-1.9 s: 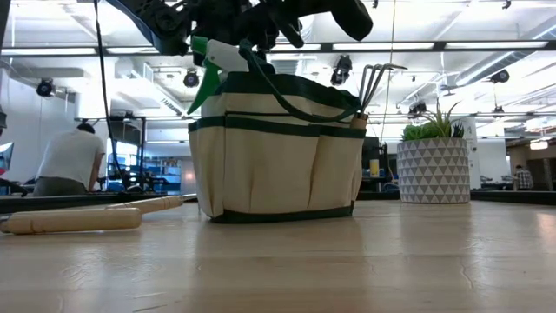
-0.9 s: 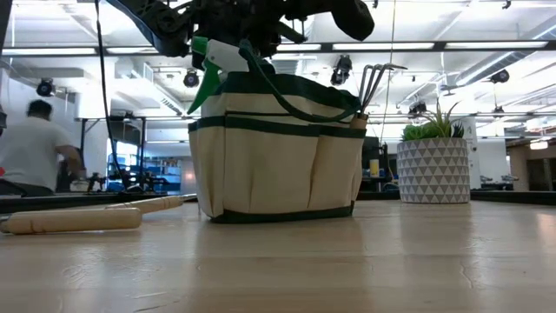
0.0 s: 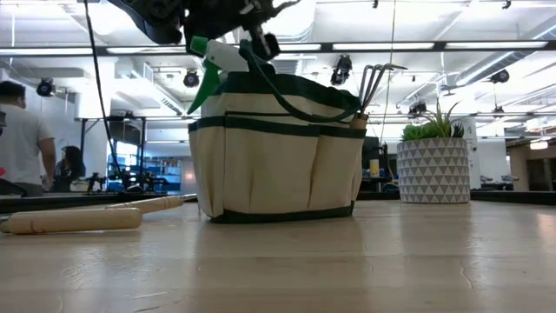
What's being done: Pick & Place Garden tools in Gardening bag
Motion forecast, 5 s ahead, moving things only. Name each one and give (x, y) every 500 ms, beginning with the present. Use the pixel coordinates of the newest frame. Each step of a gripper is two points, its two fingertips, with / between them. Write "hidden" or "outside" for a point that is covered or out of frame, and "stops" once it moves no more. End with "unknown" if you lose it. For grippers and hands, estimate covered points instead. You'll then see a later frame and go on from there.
green-handled pruning shears: (268, 10) (288, 4) (287, 7) (275, 6) (257, 2) (197, 1) (187, 15) (177, 28) (180, 33) (184, 38) (192, 50)
robot's left gripper: outside outside outside outside outside outside outside (189, 5)/outside (205, 0)/outside (206, 17)/(206, 12) (216, 40)/(216, 36)
robot's right gripper: outside (379, 24)/(381, 22) (368, 21)/(370, 23) (355, 1)/(355, 6) (357, 10)/(356, 14) (359, 19)/(359, 23) stops

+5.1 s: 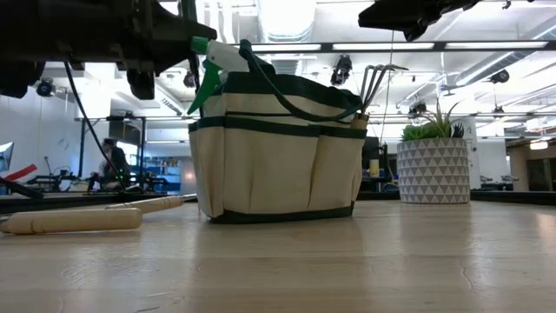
green-handled pruning shears: (194, 52) (195, 56) (193, 57) (191, 63) (196, 63) (211, 76) (214, 89) (214, 99) (211, 109) (206, 116) (204, 117)
green and white spray bottle: (231, 122) (231, 122) (231, 122) (231, 122) (231, 122) (241, 121) stops
robot's left gripper: (216, 41)/(217, 37) (218, 53)/(219, 49) (218, 57)/(218, 53) (214, 64)/(215, 61) (222, 68)/(223, 65) (237, 82)/(238, 79) (238, 99)/(239, 97) (237, 112)/(238, 110) (237, 114)/(239, 111) (237, 117)/(239, 113) (228, 120)/(228, 117)

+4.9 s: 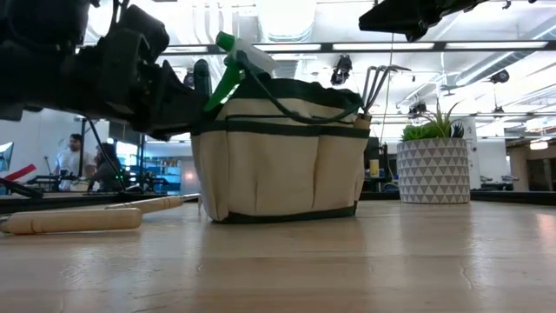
robot's left gripper: (233, 120)/(234, 116) (208, 115)/(207, 111) (196, 117)/(194, 113) (168, 127)/(165, 122) (135, 148)/(133, 142) (140, 157)/(140, 153) (143, 164)/(145, 162) (168, 159)/(170, 158) (202, 163)/(203, 163) (221, 181)/(221, 181) (225, 187)/(225, 187)
robot's right gripper: (360, 23)/(359, 27) (359, 23)/(359, 27) (359, 21)/(359, 25) (358, 20)/(358, 23) (358, 19)/(358, 23) (356, 24)/(356, 27) (356, 22)/(356, 27) (356, 23)/(356, 27) (356, 21)/(356, 25) (356, 22)/(356, 26) (375, 9)/(371, 15)

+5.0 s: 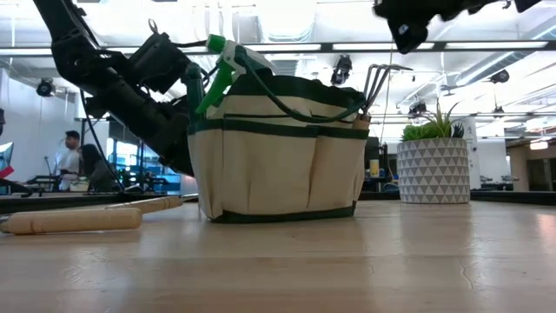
canvas gardening bag: (277, 148) (277, 148) (277, 148) (277, 148) (277, 148) (281, 145) (306, 139) (310, 137) (311, 136) (307, 138) (302, 139)
green-handled pruning shears: (198, 120) (198, 120) (198, 120) (198, 120) (198, 120) (204, 110) (257, 83) (267, 78) (269, 76) (282, 78) (296, 80)
green and white spray bottle: (237, 122) (237, 122) (237, 122) (237, 122) (237, 122) (248, 115) (310, 101) (319, 98) (321, 97) (324, 103) (328, 108)
robot's left gripper: (225, 187)/(225, 187) (222, 190)/(222, 190) (222, 188)/(222, 188) (223, 186)/(223, 186) (220, 183)/(220, 183) (220, 169)/(220, 169) (252, 158)/(252, 158) (222, 169)/(222, 169) (220, 148)/(220, 148) (218, 158)/(218, 158) (218, 158)/(218, 158)
robot's right gripper: (375, 9)/(371, 15) (455, 64)/(449, 70) (404, 157)/(404, 158) (375, 131)/(374, 132) (370, 154)/(370, 154) (369, 150)/(369, 151) (371, 152)/(370, 152) (376, 148)/(375, 148) (377, 147)/(376, 147) (360, 154)/(360, 154) (345, 160)/(345, 160)

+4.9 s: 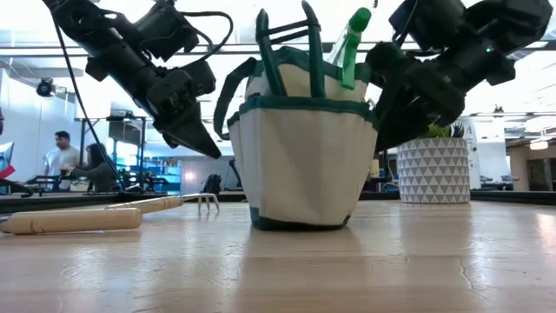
wooden-handled hand rake: (163, 204) (163, 204) (163, 204) (163, 204) (163, 204) (163, 204) (163, 204) (163, 203) (162, 187) (174, 143) (195, 94)
robot's left gripper: (218, 158)/(218, 158) (213, 162)/(213, 162) (201, 172)/(201, 171) (172, 166)/(172, 165) (163, 173)/(168, 167) (168, 189)/(174, 183) (175, 212)/(181, 208) (178, 211)/(181, 211) (179, 200)/(181, 198) (187, 149)/(190, 147) (215, 100)/(217, 96)
robot's right gripper: (347, 159)/(347, 159) (341, 164)/(341, 164) (385, 145)/(385, 145) (392, 130)/(392, 130) (390, 133)/(390, 133) (390, 133)/(390, 134) (389, 132)/(389, 132) (389, 132)/(389, 132) (389, 132)/(389, 132) (391, 135)/(391, 135) (393, 138)/(393, 139)

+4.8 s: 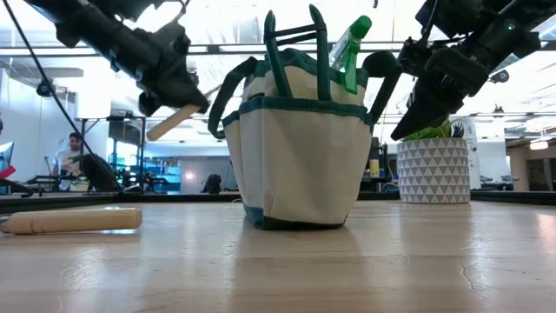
wooden-handled hand rake: (191, 110) (202, 70) (198, 29) (189, 12) (209, 21) (227, 37) (236, 56) (240, 67) (245, 79) (247, 88) (244, 101)
robot's left gripper: (206, 113)/(208, 109) (222, 84)/(223, 79) (215, 18)/(212, 11) (205, 6)/outside (214, 8)/(211, 1) (247, 20)/(247, 13) (248, 43)/(249, 37) (251, 59)/(252, 53) (259, 70)/(260, 65) (262, 84)/(264, 79) (261, 90)/(263, 84)

